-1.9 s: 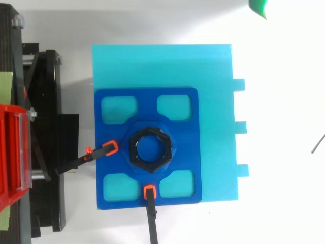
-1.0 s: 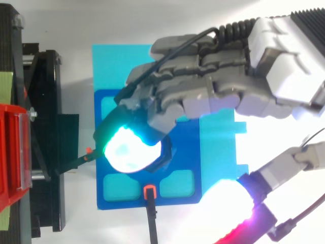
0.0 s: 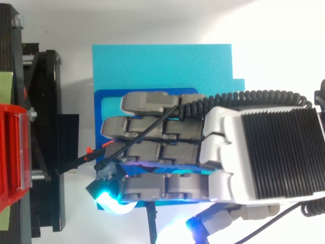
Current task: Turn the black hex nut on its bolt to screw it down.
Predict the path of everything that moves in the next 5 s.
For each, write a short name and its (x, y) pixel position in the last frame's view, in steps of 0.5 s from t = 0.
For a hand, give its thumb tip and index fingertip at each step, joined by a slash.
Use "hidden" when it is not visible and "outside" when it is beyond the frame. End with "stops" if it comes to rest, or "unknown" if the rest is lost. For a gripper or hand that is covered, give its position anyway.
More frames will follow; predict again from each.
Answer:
five-fingered robot hand: (174, 242)/(115, 201) (167, 241)/(114, 204) (158, 239)/(109, 205) (159, 233)/(110, 200) (160, 227)/(112, 195) (158, 226)/(110, 195) (160, 221)/(111, 191) (165, 210)/(115, 178) (171, 197)/(119, 162) (177, 184)/(123, 145) (181, 179)/(125, 141)

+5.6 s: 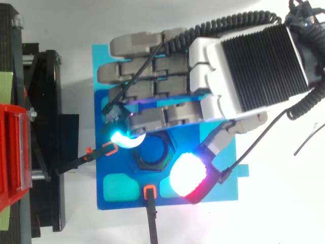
five-fingered robot hand: (186, 174)/(127, 136) (173, 215)/(113, 176) (166, 226)/(109, 191) (170, 217)/(116, 183) (174, 203)/(119, 171) (178, 188)/(121, 158) (183, 172)/(125, 143) (189, 159)/(129, 130) (189, 172)/(126, 142) (181, 208)/(114, 177) (178, 210)/(116, 180)

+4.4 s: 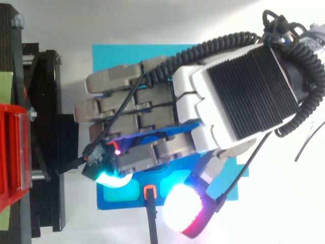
five-fingered robot hand: (181, 207)/(113, 176) (179, 210)/(115, 179) (177, 212)/(117, 182) (174, 213)/(117, 184) (173, 213)/(115, 187) (173, 209)/(116, 185) (178, 197)/(121, 173) (184, 177)/(124, 155) (193, 150)/(132, 131) (184, 182)/(120, 162) (176, 215)/(108, 193)

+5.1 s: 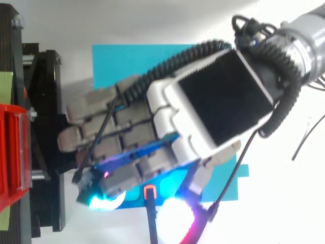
five-fingered robot hand: (174, 221)/(106, 199) (171, 230)/(111, 208) (171, 219)/(113, 196) (172, 207)/(115, 185) (174, 196)/(118, 174) (175, 184)/(120, 163) (180, 170)/(124, 149) (185, 156)/(127, 136) (191, 146)/(132, 126) (196, 159)/(128, 138) (188, 188)/(116, 168)

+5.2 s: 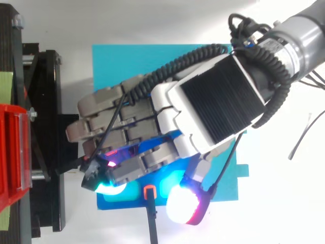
five-fingered robot hand: (181, 204)/(110, 185) (179, 208)/(112, 192) (182, 197)/(117, 181) (187, 194)/(123, 179) (191, 187)/(126, 174) (190, 179)/(125, 169) (185, 173)/(125, 167) (180, 168)/(124, 164) (179, 165)/(122, 162) (181, 175)/(116, 171) (204, 177)/(125, 169)

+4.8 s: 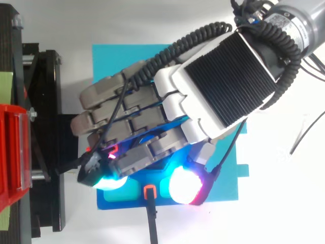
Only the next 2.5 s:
five-fingered robot hand: (184, 185)/(110, 180) (235, 165)/(148, 154) (302, 165)/(240, 138) (324, 169)/(306, 134) (324, 174)/(298, 129) (324, 180)/(300, 132)

